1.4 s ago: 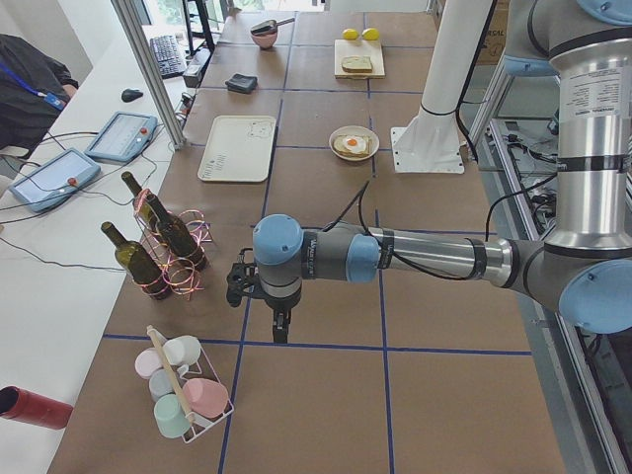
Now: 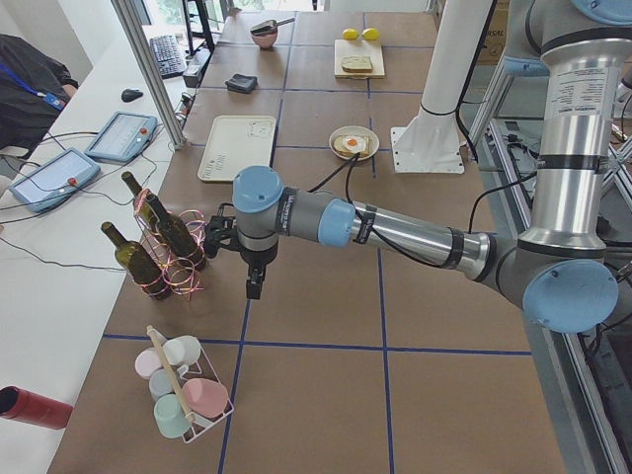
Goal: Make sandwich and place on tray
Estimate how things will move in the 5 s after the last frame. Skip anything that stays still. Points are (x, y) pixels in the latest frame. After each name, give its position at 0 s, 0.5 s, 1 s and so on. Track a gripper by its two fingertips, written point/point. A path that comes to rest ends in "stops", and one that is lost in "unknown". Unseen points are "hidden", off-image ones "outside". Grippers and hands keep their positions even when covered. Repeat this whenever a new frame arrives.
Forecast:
plain bread slice: (357, 64) (357, 64) (357, 64) (357, 64) (357, 64) (357, 64) (357, 64) (356, 64) (354, 62) (352, 60) (348, 79)
left gripper: (253, 299)/(255, 294) (261, 260)/(262, 256) (269, 222)/(270, 218) (278, 195)/(279, 192) (288, 186)/(289, 183) stops
right gripper: outside outside outside (338, 41)/(339, 38) (349, 53)/(350, 49) (351, 56)/(352, 52) (353, 59)/(354, 55) (355, 61)/(355, 57) (353, 56)/(353, 52) (351, 51)/(351, 47) (347, 70)/(347, 66)

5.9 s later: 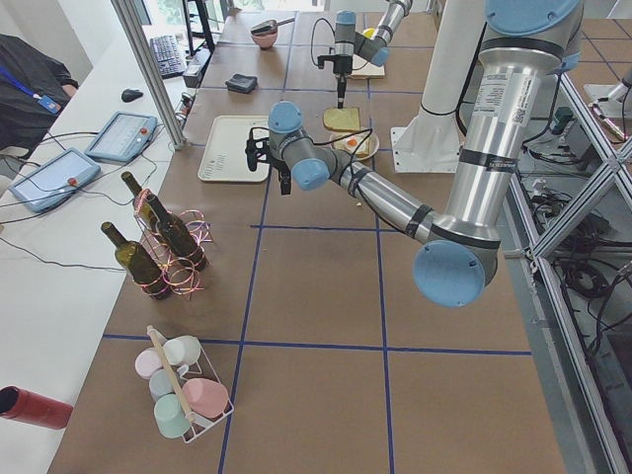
plain bread slice: (342, 119) (347, 132) (350, 137) hidden hidden hidden hidden (350, 138) stops
left gripper: (285, 196)/(286, 193) (285, 196)/(286, 193) (285, 198)/(286, 195) (294, 191)/(295, 188) (307, 181)/(309, 178) (322, 171)/(324, 168) (340, 166)/(343, 163) (352, 163)/(356, 160) (357, 163)/(360, 160) (361, 164)/(364, 160) (361, 158)/(363, 154)
right gripper: (340, 110)/(341, 106) (345, 123)/(346, 119) (348, 128)/(349, 124) (343, 117)/(343, 113) (334, 103)/(334, 99) (326, 89)/(326, 85) (320, 79)/(320, 75) (317, 72)/(317, 68) (317, 71)/(317, 67) stops

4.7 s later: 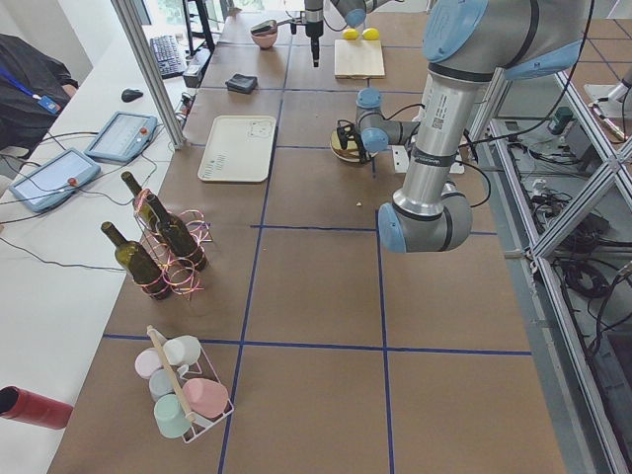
plain bread slice: (350, 139) (347, 132) (332, 126) (306, 122) (279, 118) (257, 128) (235, 137) stops
round white plate: (354, 143) (351, 136) (335, 131) (309, 127) (282, 122) (260, 132) (238, 141) stops
toast with fried egg: (353, 144) (350, 137) (334, 132) (308, 128) (281, 124) (259, 134) (237, 143) stops
left gripper: (363, 164)/(365, 160) (360, 153)/(362, 149) (344, 146)/(346, 142) (318, 143)/(319, 139) (292, 140)/(293, 135) (271, 144)/(271, 139) (249, 147)/(248, 142) (256, 153)/(257, 148) (267, 159)/(271, 154) (278, 164)/(284, 161) (266, 199)/(272, 194)
right gripper: (316, 68)/(316, 64) (316, 64)/(316, 60) (318, 54)/(318, 50) (320, 39)/(320, 35) (323, 24)/(323, 20) (323, 19)/(323, 15) (324, 14)/(324, 10) outside outside outside outside

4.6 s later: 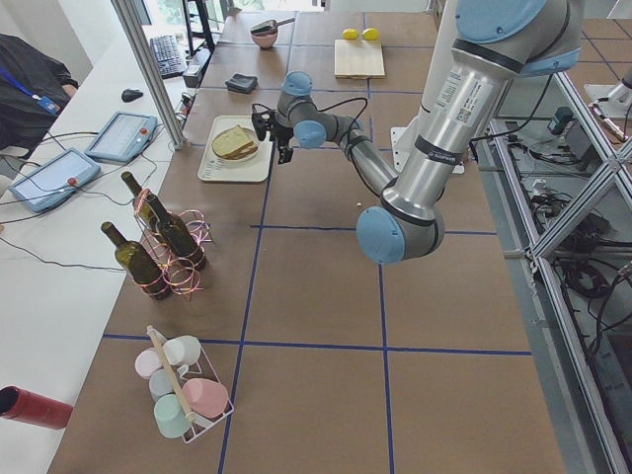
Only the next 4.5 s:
left gripper: (279, 165)/(286, 162) (263, 204)/(269, 200) (248, 244)/(252, 237) (255, 299)/(261, 293) (268, 344)/(275, 340) (269, 348)/(276, 343) (271, 351)/(278, 346) stops

